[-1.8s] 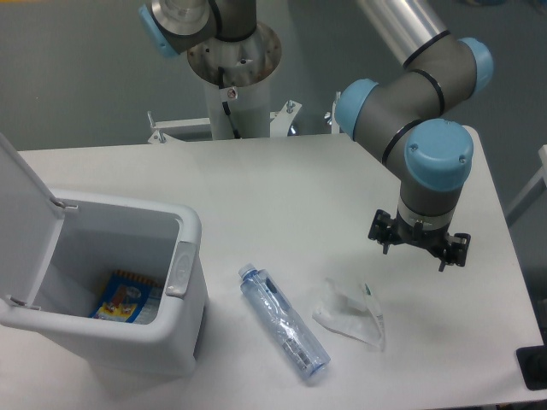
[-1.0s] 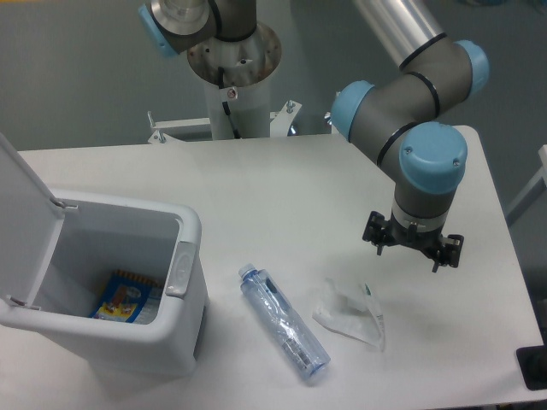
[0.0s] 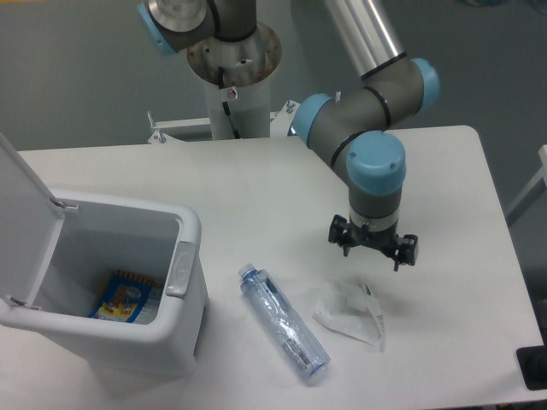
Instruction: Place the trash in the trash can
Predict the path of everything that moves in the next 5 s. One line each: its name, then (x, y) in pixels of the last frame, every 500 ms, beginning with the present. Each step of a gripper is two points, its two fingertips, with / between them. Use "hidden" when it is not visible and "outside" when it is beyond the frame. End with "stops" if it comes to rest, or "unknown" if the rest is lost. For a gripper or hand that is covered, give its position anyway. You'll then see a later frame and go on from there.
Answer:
crumpled white plastic wrapper: (352, 313) (352, 313) (352, 314) (353, 314) (351, 318) (350, 321) (352, 324) (361, 341) (371, 353) (341, 351) (262, 341)
gripper: (396, 265)/(350, 251) (377, 282)/(331, 273) (374, 294)/(327, 289) (363, 304)/(343, 302) (361, 302)/(343, 301) (355, 302)/(353, 302) (367, 297)/(364, 297) (377, 322)/(374, 323) (393, 332)/(390, 333) (372, 323)/(369, 324) (285, 311)/(281, 311)

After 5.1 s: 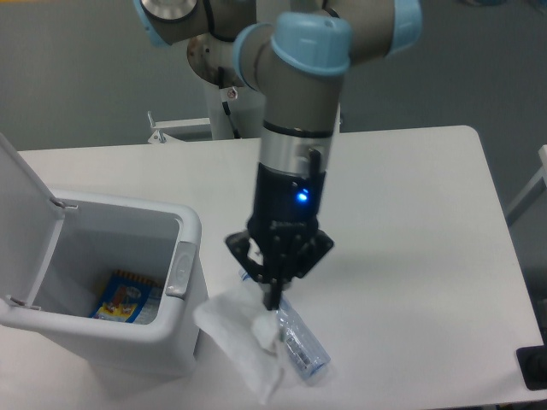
crumpled white plastic wrapper: (243, 338) (167, 295) (132, 269) (129, 271) (153, 296) stops
gripper: (268, 305)/(264, 306) (195, 265)/(191, 264) (151, 224)/(146, 223) (164, 236)/(128, 229) (182, 244)/(124, 233) (269, 308)/(209, 307) (351, 328)/(298, 338) (373, 343)/(326, 361) (362, 343)/(316, 361) (352, 345)/(307, 363) (336, 347)/(291, 364)

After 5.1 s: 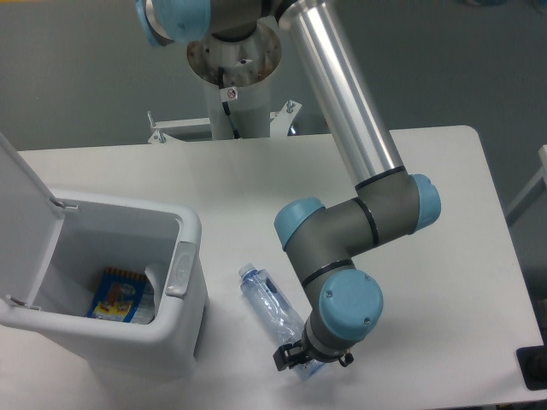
clear plastic bottle: (284, 323) (284, 323) (282, 323) (291, 319) (292, 318) (298, 314) (313, 319) (320, 317) (299, 297) (235, 269) (163, 279)
gripper: (337, 346)/(292, 363) (336, 345)/(291, 361) (339, 354)/(294, 371) (329, 356)/(298, 368) (327, 357)/(299, 367) (333, 357)/(307, 366) (357, 366)/(329, 377) (373, 362)/(340, 370) (351, 333)/(309, 330) (274, 295)/(227, 276) (185, 317)/(137, 295)

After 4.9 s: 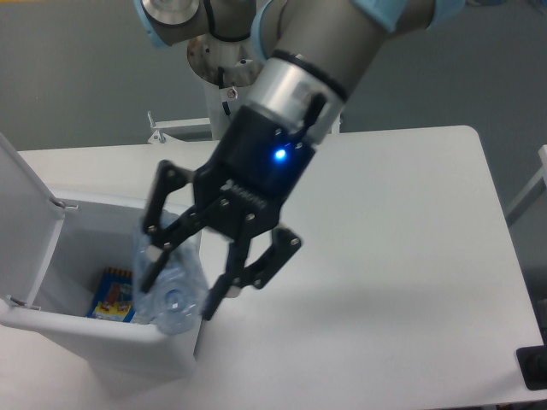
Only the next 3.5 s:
crumpled white plastic wrapper: (153, 296) hidden hidden hidden hidden (150, 307) stops
clear plastic bottle: (168, 277) (121, 296) (115, 286) (108, 291) (100, 296) (92, 301) stops
gripper: (195, 314)/(147, 293) (137, 338)/(89, 314) (126, 346)/(63, 313) (152, 346)/(72, 306) (251, 346)/(170, 315) (406, 337)/(331, 322) (479, 293)/(415, 292) (453, 272)/(395, 262)

